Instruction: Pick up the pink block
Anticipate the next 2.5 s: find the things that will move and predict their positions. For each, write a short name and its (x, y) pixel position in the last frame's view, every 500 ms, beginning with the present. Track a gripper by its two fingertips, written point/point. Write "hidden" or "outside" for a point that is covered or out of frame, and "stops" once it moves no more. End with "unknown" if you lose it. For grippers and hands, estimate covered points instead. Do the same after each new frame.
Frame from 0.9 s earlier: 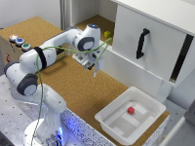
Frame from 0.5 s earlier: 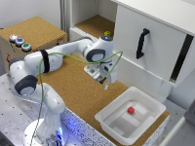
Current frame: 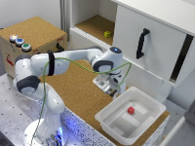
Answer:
gripper: (115, 94)/(106, 87) (125, 104)/(115, 98) (130, 108)/(120, 102) (134, 109)/(124, 103) (138, 109)/(128, 103) (136, 110)/(126, 104)

